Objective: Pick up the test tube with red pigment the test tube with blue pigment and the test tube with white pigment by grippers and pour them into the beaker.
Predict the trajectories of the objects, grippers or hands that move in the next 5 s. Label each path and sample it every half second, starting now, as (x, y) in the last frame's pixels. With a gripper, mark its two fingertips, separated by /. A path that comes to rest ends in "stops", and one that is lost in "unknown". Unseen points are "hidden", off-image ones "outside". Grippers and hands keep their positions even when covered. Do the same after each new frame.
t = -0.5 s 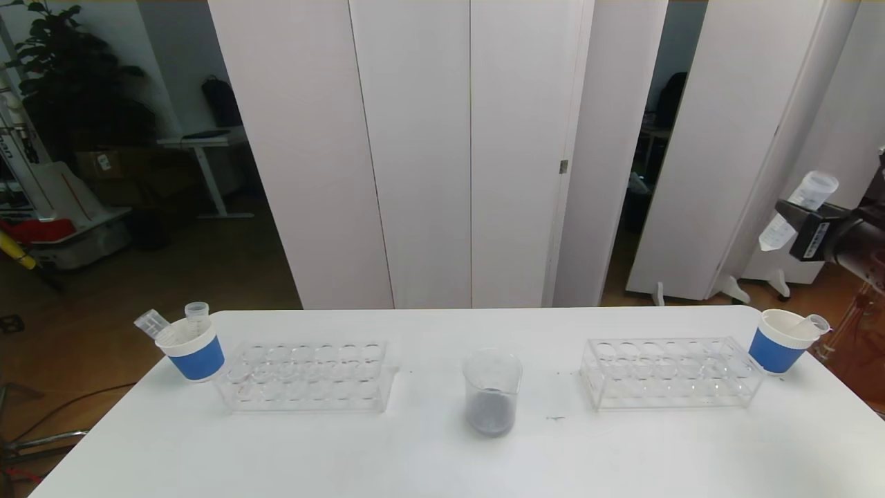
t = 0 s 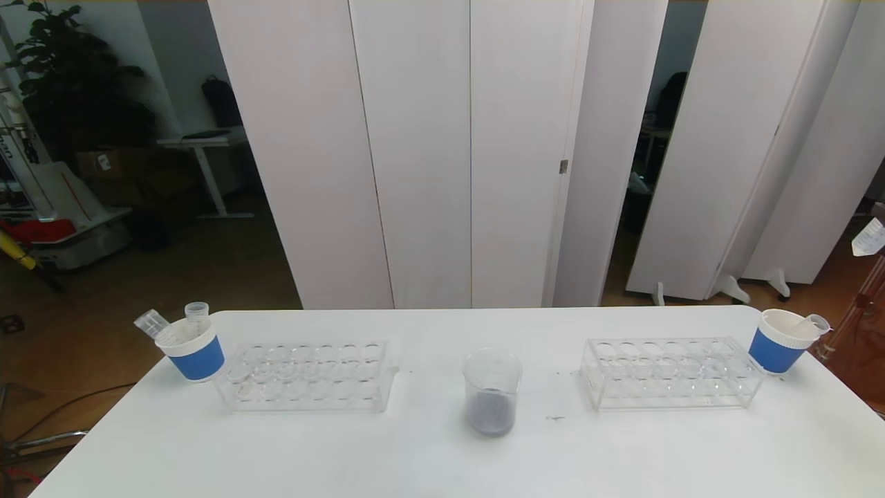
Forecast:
clear plastic test tube: (884, 225) (855, 246) (824, 266) (818, 280) (812, 295) (807, 306) (805, 310) (801, 316) (796, 323) (792, 329) (791, 329)
black robot gripper: (874, 212)/(884, 210) (841, 235)/(854, 234) (809, 259)/(823, 257) (803, 272)/(818, 271) (798, 286)/(812, 285) (794, 296)/(809, 296) (794, 300)/(808, 300) (796, 301)/(799, 295) (798, 301)/(790, 289) (799, 302)/(781, 284) outside

